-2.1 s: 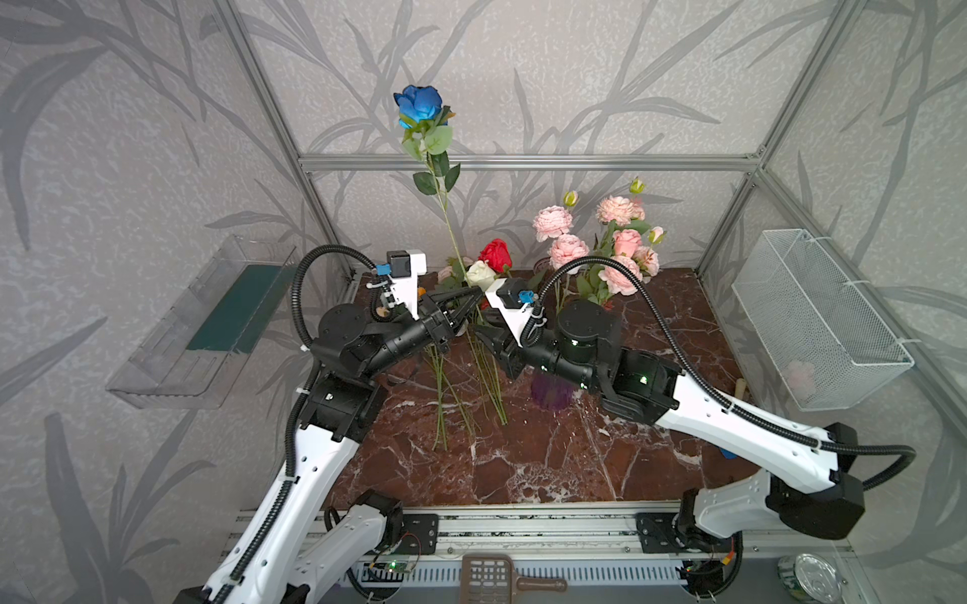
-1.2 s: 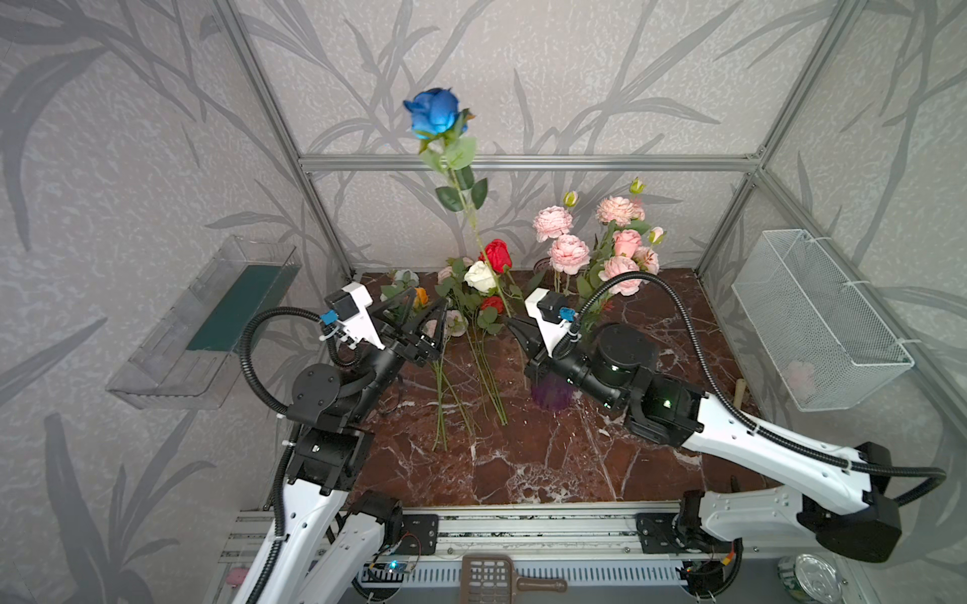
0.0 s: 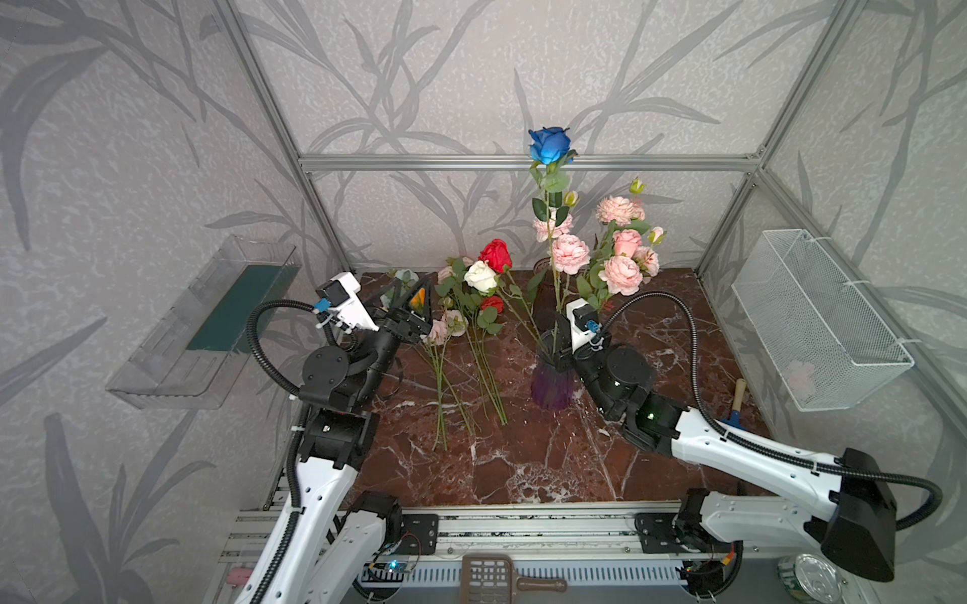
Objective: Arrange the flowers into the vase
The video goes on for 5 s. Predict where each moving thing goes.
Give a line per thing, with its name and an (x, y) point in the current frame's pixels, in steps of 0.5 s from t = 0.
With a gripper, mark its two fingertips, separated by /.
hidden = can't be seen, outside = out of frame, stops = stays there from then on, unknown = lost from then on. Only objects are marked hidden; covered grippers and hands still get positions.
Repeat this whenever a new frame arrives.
blue rose: (553, 242) (555, 272) (556, 290) (556, 290) (556, 290) (556, 290) (556, 290) (554, 293) (563, 290) (597, 270) (621, 244)
purple glass vase: (554, 371) (554, 371) (554, 371) (554, 371) (554, 371) (554, 371) (554, 371) (555, 371) (563, 366) (588, 345) (613, 316)
large red rose: (517, 297) (517, 297) (517, 297) (517, 297) (517, 297) (517, 297) (517, 297) (514, 306) (523, 306) (555, 283) (588, 253)
white rose: (511, 310) (511, 310) (511, 310) (511, 310) (511, 310) (511, 310) (511, 310) (512, 320) (522, 320) (553, 295) (585, 264)
two-bloom pink peony stem: (562, 269) (562, 269) (562, 269) (562, 269) (562, 269) (562, 269) (562, 269) (558, 271) (566, 266) (603, 247) (638, 222)
pink peony cluster: (612, 267) (612, 267) (612, 267) (612, 267) (611, 267) (610, 266) (605, 263) (595, 260) (598, 254) (635, 239) (671, 218)
robot's left gripper: (400, 280)/(427, 279) (403, 280)/(430, 279) (397, 281)/(422, 277) (371, 307)/(393, 285) (383, 319)/(396, 294) stops
robot's right gripper: (558, 313)/(559, 312) (560, 319)/(570, 315) (586, 327)/(600, 322) (617, 353)/(635, 352) (593, 365)/(609, 365) (576, 354)/(590, 356) (571, 350)/(583, 352) (573, 347)/(579, 349) (579, 343)/(582, 343) (614, 326)/(616, 326) (636, 293)/(638, 294)

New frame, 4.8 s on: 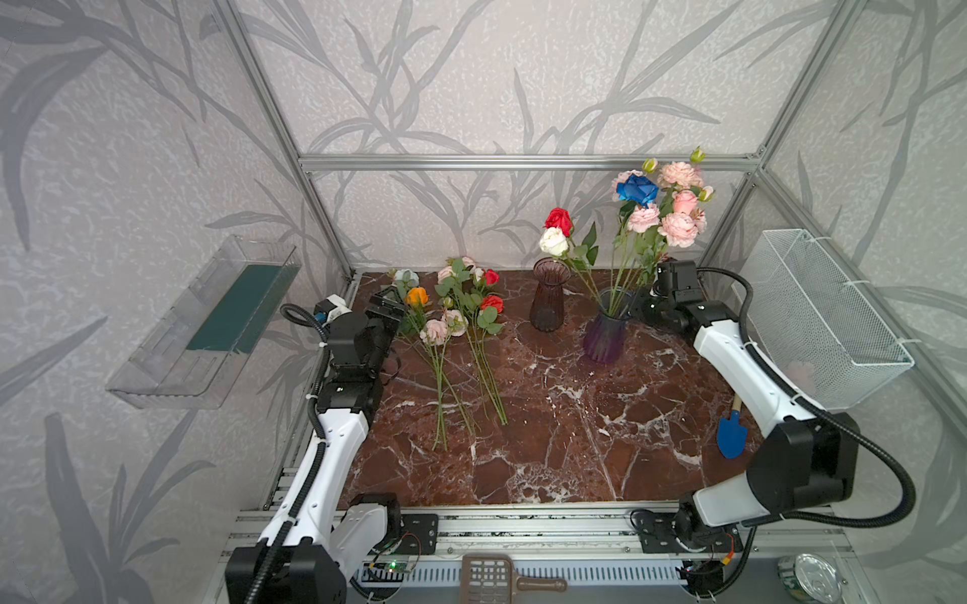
blue rose: (624, 252) (616, 233) (618, 226) stops
purple glass vase: (609, 326) (619, 300) (626, 296) stops
large red rose: (582, 263) (597, 239) (606, 232) stops
white rose: (579, 273) (595, 249) (606, 244) stops
two-bloom pink peony stem: (633, 231) (645, 208) (656, 204) stops
pink peony cluster: (666, 225) (678, 207) (693, 204) stops
robot's left gripper: (384, 313)/(393, 289) (382, 313)/(392, 289) (383, 313)/(393, 289) (384, 313)/(394, 289) (390, 313)/(401, 290) (392, 313)/(403, 290) (397, 313)/(408, 291) stops
robot's right gripper: (631, 304)/(634, 306) (644, 278)/(647, 280) (651, 273)/(655, 275) (648, 271)/(657, 277) (663, 257)/(675, 265) (619, 279)/(632, 284) (585, 273)/(598, 277) (566, 268)/(580, 273) (562, 268)/(574, 272) (559, 268)/(567, 271) (559, 269)/(563, 271)

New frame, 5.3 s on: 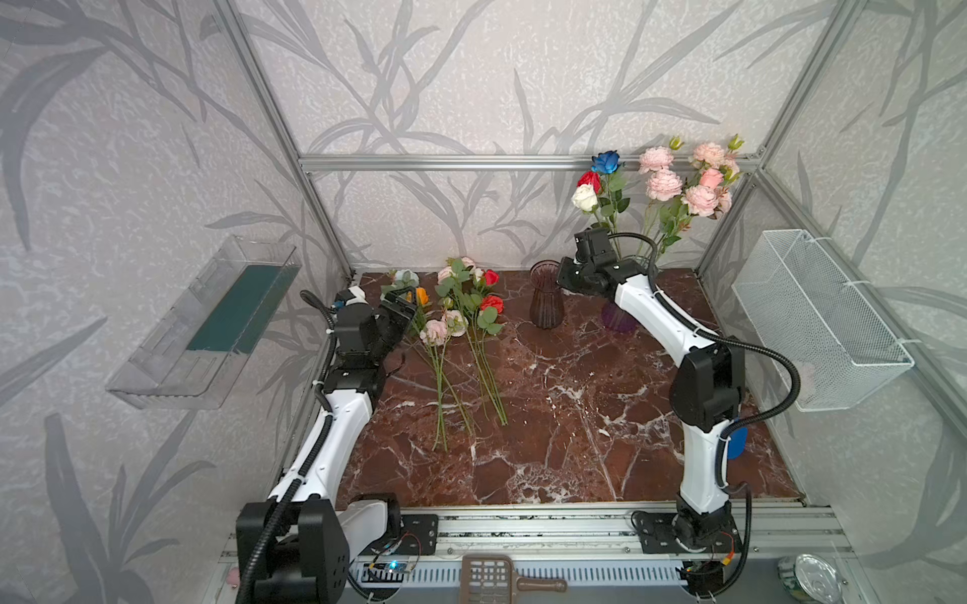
dark red glass vase: (547, 294) (547, 306) (546, 324) (539, 352) (537, 359) stops
short pink peony stem: (440, 359) (440, 359) (440, 359) (440, 359) (440, 359) (440, 359) (440, 359) (440, 359) (452, 346) (463, 316) (471, 293)
robot's left gripper: (403, 310)/(413, 290) (402, 308)/(412, 288) (407, 306)/(417, 287) (429, 304)/(442, 288) (432, 312)/(448, 297) (435, 314)/(451, 304) (440, 342)/(456, 341) (445, 354)/(452, 355) (456, 338)/(456, 338) (468, 316)/(469, 316) (479, 287)/(479, 287)
robot's right gripper: (558, 274)/(561, 276) (558, 287)/(561, 288) (561, 308)/(563, 308) (555, 334)/(557, 335) (549, 336)/(554, 338) (556, 319)/(568, 321) (586, 335)/(600, 335) (595, 337)/(608, 338) (595, 336)/(608, 338) (589, 330)/(601, 331) (501, 343)/(518, 326)

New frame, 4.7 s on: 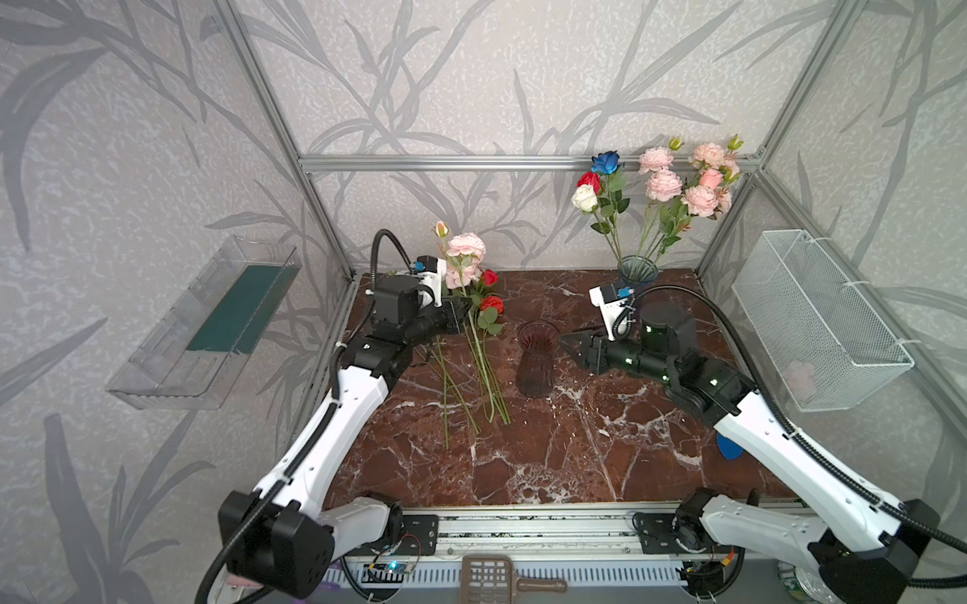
short pink peony stem: (468, 302) (472, 285) (476, 281) (503, 263) (539, 234) (550, 225) (534, 276) (523, 306) stops
robot's left gripper: (473, 302)/(473, 302) (481, 288)/(481, 288) (476, 286)/(486, 288) (477, 288)/(492, 298) (471, 288)/(486, 300) (406, 286)/(426, 276) (410, 292)/(426, 280) (414, 304)/(427, 292) (429, 319)/(440, 311) (437, 343)/(445, 339) (443, 343)/(443, 343)
robot's right gripper: (557, 339)/(571, 333) (476, 337)/(494, 318) (479, 317)/(480, 316) (500, 303)/(501, 303) (527, 276)/(528, 276) (542, 255)/(543, 255) (529, 299)/(538, 295) (538, 310)/(549, 306) (565, 315)/(577, 311) (575, 325)/(588, 321) (576, 327)/(589, 323)

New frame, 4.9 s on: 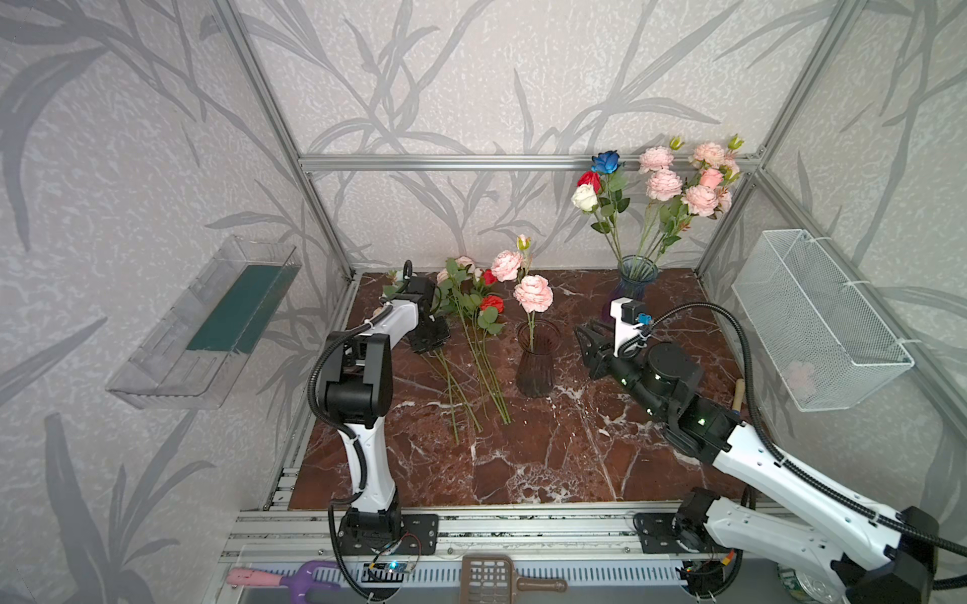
orange-yellow rose: (440, 352) (443, 317) (441, 257) (462, 246) (456, 251) (530, 231) (621, 186) (595, 215) (568, 245) (563, 271) (557, 274)
robot's left gripper: (442, 346)/(442, 346) (446, 313)/(446, 313) (453, 281)/(453, 281) (475, 287)/(475, 287) (472, 285)/(480, 292) (397, 291)/(419, 283) (383, 306)/(399, 289) (385, 308)/(399, 291) (389, 307)/(401, 290) (390, 308)/(402, 291) (396, 312)/(408, 295)
robot's right gripper: (576, 326)/(589, 322) (575, 322)/(588, 318) (509, 332)/(525, 315) (463, 323)/(477, 307) (475, 312)/(476, 312) (527, 310)/(527, 309) (582, 264)/(583, 264) (572, 265)/(573, 265) (552, 299)/(554, 299) (548, 309)/(558, 307) (569, 312)/(580, 309)

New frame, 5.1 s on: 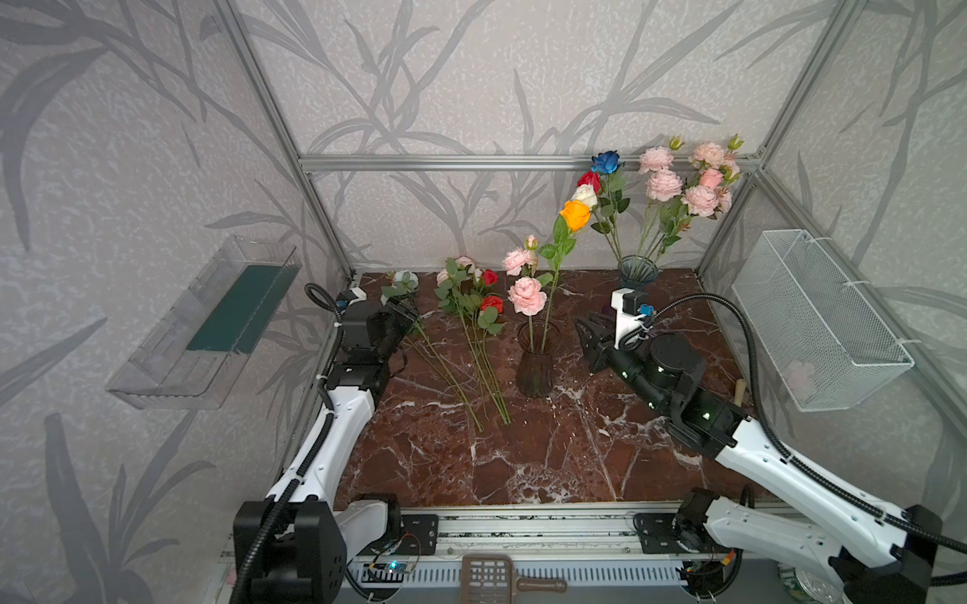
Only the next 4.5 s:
pale blue flower stem: (423, 335) (423, 335) (423, 335) (423, 335) (423, 336) (423, 305) (439, 263) (453, 238) (458, 220) (467, 209)
robot's left gripper: (399, 313)/(410, 297) (407, 316)/(418, 300) (420, 317)/(430, 305) (425, 337)/(435, 328) (428, 350)/(435, 345) (434, 332)/(434, 332) (451, 299)/(452, 298) (459, 288)/(459, 288) (477, 291)/(477, 291) (488, 295)/(488, 295)
robot's right gripper: (575, 318)/(587, 314) (569, 343)/(587, 336) (580, 344)/(598, 339) (580, 344)/(597, 340) (583, 346)/(600, 342) (586, 345)/(602, 342) (587, 345)/(603, 341) (577, 352)/(592, 346) (521, 363)/(536, 343) (486, 341)/(505, 324)

